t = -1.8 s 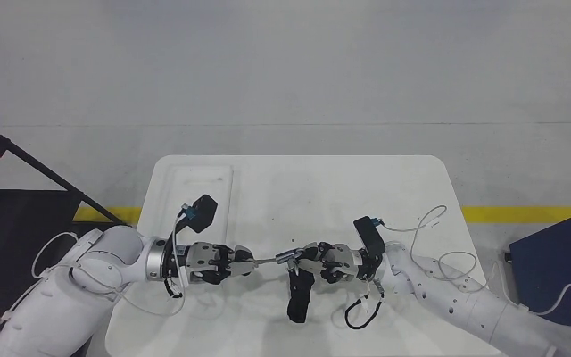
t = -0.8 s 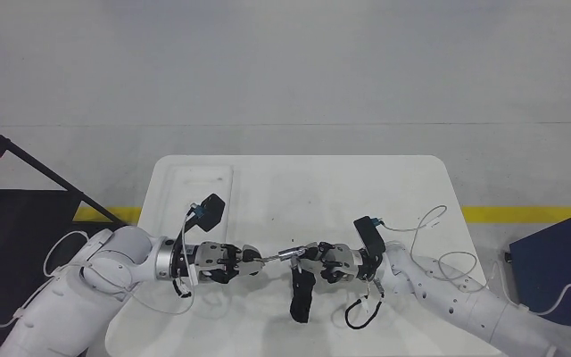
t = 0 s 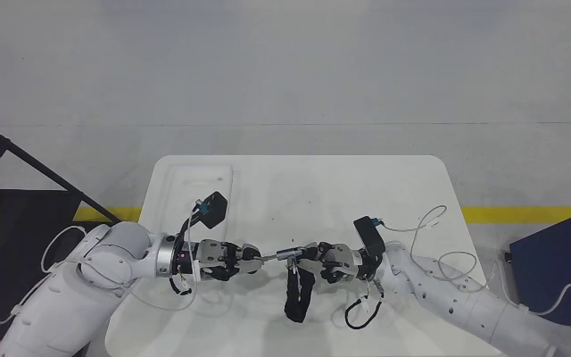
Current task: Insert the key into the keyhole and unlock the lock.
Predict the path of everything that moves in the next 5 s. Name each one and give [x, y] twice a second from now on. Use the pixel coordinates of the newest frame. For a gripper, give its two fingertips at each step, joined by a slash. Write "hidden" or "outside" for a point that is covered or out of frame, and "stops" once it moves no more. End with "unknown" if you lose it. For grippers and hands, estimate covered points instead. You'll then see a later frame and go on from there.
silver key: [269, 258] [274, 259] [275, 253] [277, 247] [277, 245] [277, 247] [277, 248] [271, 259] [269, 262] [280, 245] [281, 246]
black-sleeved chain lock: [299, 285] [302, 283] [295, 283] [293, 278] [294, 276] [298, 278] [299, 279] [299, 281] [298, 281] [308, 270] [308, 271]
left gripper: [264, 258]/[264, 262] [271, 258]/[271, 262] [270, 250]/[271, 254] [274, 241]/[274, 248] [273, 239]/[273, 247] [271, 239]/[272, 247] [271, 239]/[273, 246] [258, 225]/[279, 258] [245, 218]/[285, 263] [245, 218]/[285, 263] [256, 224]/[289, 262]
right gripper: [299, 250]/[297, 261] [299, 250]/[297, 261] [300, 249]/[297, 261] [300, 248]/[297, 260] [300, 248]/[297, 260] [300, 248]/[297, 260] [300, 248]/[297, 260] [299, 250]/[297, 260] [299, 250]/[297, 261] [310, 238]/[306, 249] [312, 240]/[309, 251]

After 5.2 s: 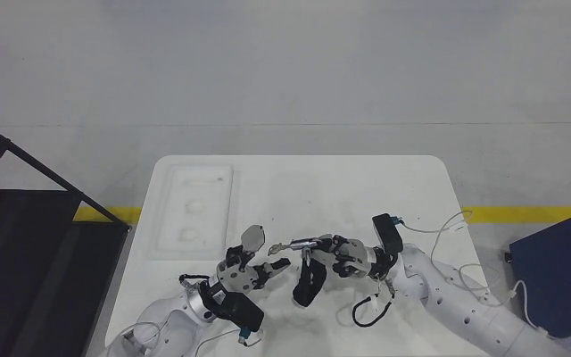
silver key: [282, 247] [281, 247] [281, 251] [290, 256] [277, 239] [279, 245] [295, 244] [307, 237] [313, 212] [302, 190] [286, 197]
black-sleeved chain lock: [309, 272] [307, 272] [309, 273] [311, 270] [304, 267] [305, 272] [306, 283] [308, 281] [313, 268] [314, 254] [310, 255]
left gripper: [260, 226]/[290, 262] [276, 243]/[277, 249] [274, 246]/[277, 251] [291, 251]/[291, 257] [274, 232]/[277, 237] [275, 240]/[279, 242] [284, 235]/[288, 231] [270, 216]/[275, 215] [213, 193]/[245, 209] [159, 187]/[214, 225] [157, 200]/[207, 249]
right gripper: [313, 240]/[310, 252] [313, 240]/[309, 253] [313, 239]/[310, 252] [315, 238]/[311, 251] [314, 239]/[310, 251] [314, 240]/[310, 252] [318, 236]/[314, 249] [328, 227]/[322, 236] [331, 201]/[324, 210] [315, 178]/[309, 188] [293, 184]/[288, 192]

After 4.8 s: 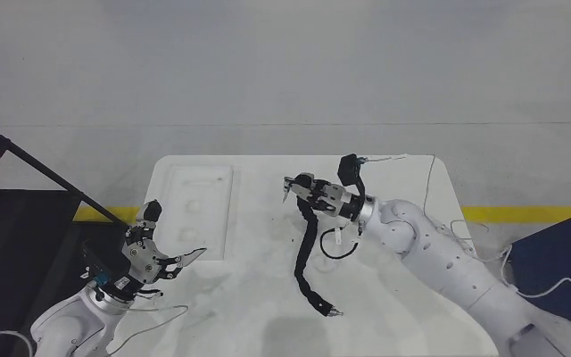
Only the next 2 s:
silver key: [286, 190] [286, 207] stops
right gripper: [294, 177]/[289, 186] [292, 195]/[286, 202] [302, 196]/[296, 204] [319, 193]/[305, 204] [347, 187]/[319, 195]

